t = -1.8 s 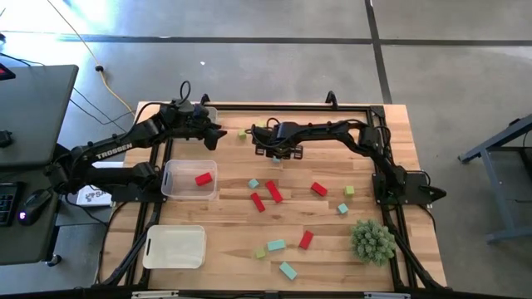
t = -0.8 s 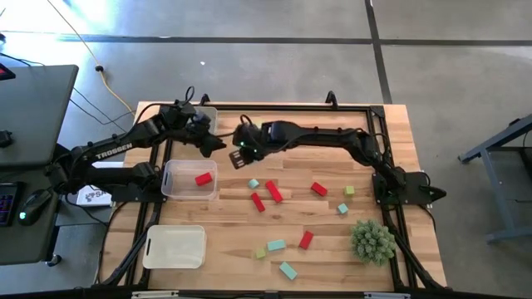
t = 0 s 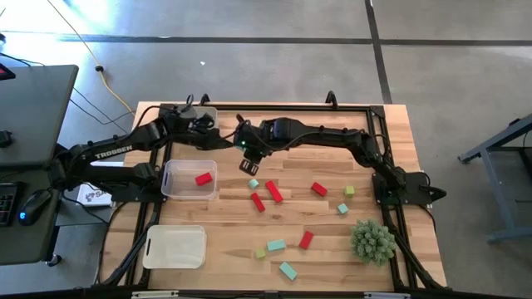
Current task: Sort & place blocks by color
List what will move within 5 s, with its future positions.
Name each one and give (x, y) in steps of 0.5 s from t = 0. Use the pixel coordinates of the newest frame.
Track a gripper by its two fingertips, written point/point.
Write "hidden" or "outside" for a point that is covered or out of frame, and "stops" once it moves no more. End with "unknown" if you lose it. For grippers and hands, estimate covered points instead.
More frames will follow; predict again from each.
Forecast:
teal rectangular block: hidden hidden hidden hidden hidden (229, 172) (210, 200) (181, 232) (172, 239) hidden (181, 236)
robot's left gripper: (230, 146)/(233, 146) (232, 150)/(236, 149) (234, 150)/(236, 149) (235, 152)/(236, 152) (234, 156)/(234, 156) (224, 166)/(225, 167) (206, 196)/(206, 197) (179, 226)/(180, 228) (170, 231)/(171, 233) (173, 235)/(174, 238) (172, 236)/(174, 243)
robot's right gripper: (248, 154)/(251, 149) (241, 158)/(243, 152) (239, 157)/(241, 152) (240, 157)/(242, 151) (239, 161)/(243, 150) (241, 161)/(246, 150) (242, 153)/(248, 142) (244, 148)/(249, 138) (244, 149)/(250, 138) (257, 153)/(262, 142) (264, 156)/(268, 145)

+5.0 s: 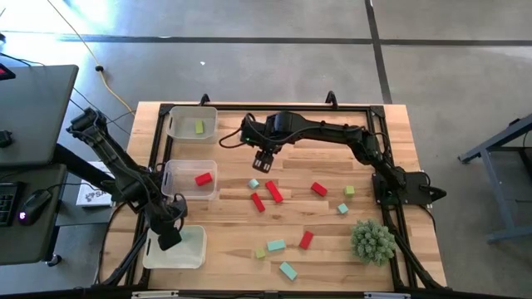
robot's left gripper: (171, 236)/(174, 242) (177, 242)/(180, 247) (209, 201)/(212, 204) (222, 150)/(227, 156) (221, 113)/(226, 120) (214, 88)/(222, 98) (234, 86)/(240, 97) (242, 104)/(247, 113) (242, 118)/(247, 127) (243, 122)/(248, 131) (238, 132)/(245, 140)
robot's right gripper: (263, 155)/(268, 145) (265, 151)/(269, 140) (269, 138)/(272, 127) (272, 126)/(276, 116) (272, 123)/(277, 114) (272, 122)/(278, 113) (275, 116)/(282, 107) stops

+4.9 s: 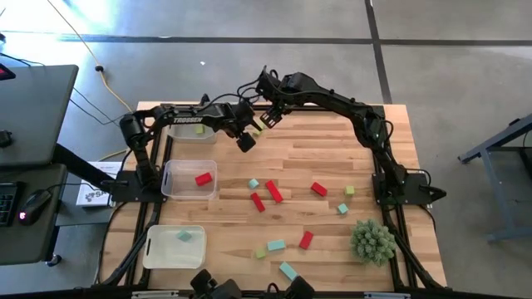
robot's left gripper: (238, 131)/(245, 139) (238, 130)/(245, 137) (239, 124)/(245, 132) (239, 129)/(244, 138) (242, 130)/(244, 134) (242, 131)/(244, 135) (223, 109)/(227, 113) (202, 107)/(207, 110) (203, 118)/(208, 121) stops
robot's right gripper: (275, 115)/(283, 108) (275, 115)/(283, 108) (274, 117)/(282, 109) (273, 116)/(281, 109) (273, 116)/(280, 108) (272, 117)/(281, 110) (272, 117)/(280, 111) (269, 123)/(277, 116) (273, 132)/(281, 125) (277, 149)/(284, 141) (277, 152)/(283, 142)

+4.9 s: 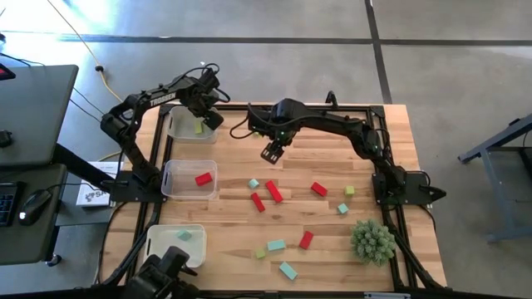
red rectangular block: (319, 189) (319, 189) (319, 189) (319, 189) (319, 189) (319, 189) hidden hidden hidden (294, 186) (289, 183)
robot's left gripper: (203, 116)/(210, 122) (204, 108)/(211, 115) (207, 106)/(215, 113) (217, 113)/(224, 120) (227, 126)/(234, 133) (233, 142)/(240, 149) (235, 149)/(242, 156) (235, 149)/(242, 156) (240, 147)/(248, 154) (253, 152)/(257, 161) (267, 164)/(267, 177)
robot's right gripper: (277, 152)/(283, 142) (278, 152)/(283, 142) (309, 158)/(313, 148) (325, 174)/(331, 165) (325, 180)/(332, 172) (321, 189)/(327, 180) (320, 193)/(325, 185) (320, 194)/(326, 186) (322, 194)/(325, 191) (304, 193)/(306, 190) (288, 189)/(287, 186)

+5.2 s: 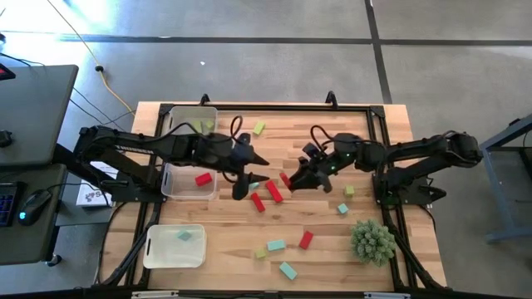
red rectangular block: (286, 180) (293, 171) (292, 172) (277, 176) (274, 169) (274, 167) (266, 166) (258, 164) (223, 156) hidden hidden
robot's left gripper: (269, 165)/(269, 178) (280, 162)/(278, 176) (280, 161)/(276, 175) (279, 168)/(273, 181) (279, 165)/(272, 179) (281, 165)/(279, 170) (280, 168)/(279, 171) (262, 165)/(262, 167) (224, 155)/(224, 157) (206, 165)/(207, 167) (197, 175)/(199, 176)
robot's right gripper: (289, 188)/(286, 185) (297, 178)/(292, 175) (294, 179)/(287, 174) (280, 185)/(275, 181) (276, 176)/(271, 171) (276, 172)/(271, 168) (276, 174)/(270, 167) (275, 165)/(269, 159) stops

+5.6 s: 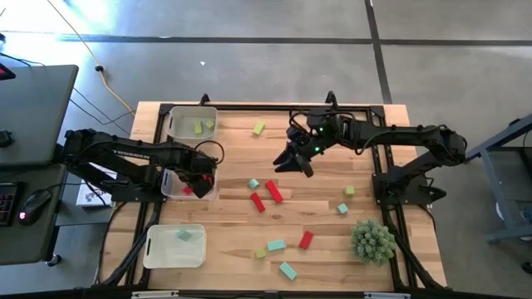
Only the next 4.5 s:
teal rectangular block: (276, 245) (276, 245) (276, 245) (276, 245) (276, 245) (276, 245) (276, 245) (276, 244) (273, 241) (263, 223)
robot's left gripper: (192, 178)/(195, 181) (194, 181)/(198, 185) (200, 191)/(203, 197) (206, 211)/(208, 217) (206, 223)/(208, 229) (206, 223)/(208, 229) (206, 223)/(208, 229) (206, 223)/(208, 229) (210, 220)/(212, 225) (216, 207)/(219, 213)
robot's right gripper: (275, 171)/(273, 165) (275, 181)/(274, 173) (276, 193)/(277, 184) (279, 226)/(279, 213) (279, 243)/(277, 229) (278, 248)/(276, 235) (280, 252)/(278, 240) (279, 248)/(279, 242) (275, 243)/(275, 238) (266, 225)/(266, 219)

